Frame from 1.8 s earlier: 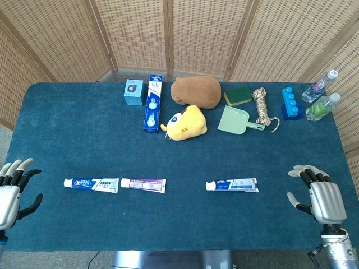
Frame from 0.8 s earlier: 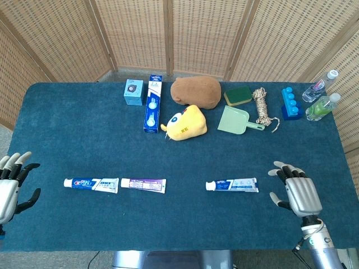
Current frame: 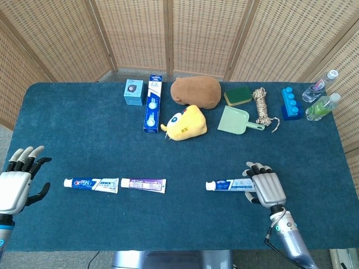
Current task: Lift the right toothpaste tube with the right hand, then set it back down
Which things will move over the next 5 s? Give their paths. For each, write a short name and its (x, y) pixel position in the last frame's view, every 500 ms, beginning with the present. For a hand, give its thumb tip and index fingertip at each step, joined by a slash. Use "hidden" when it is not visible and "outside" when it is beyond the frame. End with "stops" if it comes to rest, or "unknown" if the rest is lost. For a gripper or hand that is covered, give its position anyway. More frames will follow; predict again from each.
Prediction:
blue and white toothpaste tube: (232, 185) (232, 185) (232, 185) (232, 185) (228, 188) (222, 190) (219, 186) (220, 182) (217, 188) (206, 196) (198, 198)
left robot hand: (49, 184)/(51, 159) (46, 184)/(49, 160) (45, 185)/(46, 160) (43, 186)/(44, 160) (39, 186)/(40, 160) (37, 188)/(36, 161) (39, 189)/(38, 162) (46, 187)/(48, 160) (72, 183)/(80, 159) (122, 186)/(137, 165) (143, 189)/(160, 171)
right robot hand: (246, 192)/(243, 174) (241, 193)/(238, 175) (241, 194)/(239, 176) (244, 193)/(241, 176) (241, 192)/(237, 178) (235, 193)/(232, 180) (231, 193)/(232, 181) (231, 193)/(233, 181) (229, 198)/(232, 184) (219, 206)/(220, 192) (212, 208)/(213, 194)

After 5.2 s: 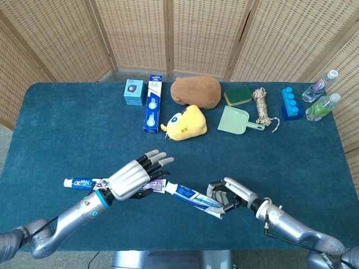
blue and white toothpaste tube: (195, 199) (190, 202) (188, 200) (187, 202) (190, 202) (192, 201) (191, 200) (194, 200) (196, 202) (196, 196) (200, 182)
left robot hand: (151, 190)/(169, 174) (159, 193)/(177, 178) (161, 193)/(177, 178) (160, 194)/(177, 180) (161, 195)/(175, 182) (163, 193)/(172, 181) (162, 192)/(172, 181) (163, 190)/(171, 180) (160, 187)/(167, 180) (159, 189)/(164, 182) (156, 187)/(159, 182)
right robot hand: (209, 209)/(210, 194) (205, 211)/(205, 197) (203, 210)/(203, 196) (203, 212)/(201, 197) (204, 212)/(203, 198) (206, 210)/(205, 196) (205, 211)/(205, 197) (207, 211)/(206, 198) (209, 211)/(209, 197) (210, 200)/(210, 188) (212, 189)/(214, 178)

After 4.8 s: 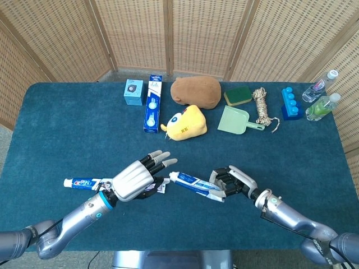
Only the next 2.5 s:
blue and white toothpaste tube: (199, 186) (201, 177) (209, 175) (222, 175) (233, 175) (233, 175)
left robot hand: (158, 187)/(160, 182) (154, 187)/(156, 183) (123, 180)/(129, 171) (76, 181)/(79, 169) (37, 183)/(38, 167) (32, 187)/(32, 165)
right robot hand: (210, 192)/(213, 180) (214, 184)/(216, 174) (221, 181)/(224, 171) (239, 175)/(238, 162) (256, 170)/(253, 152) (266, 169)/(268, 140)

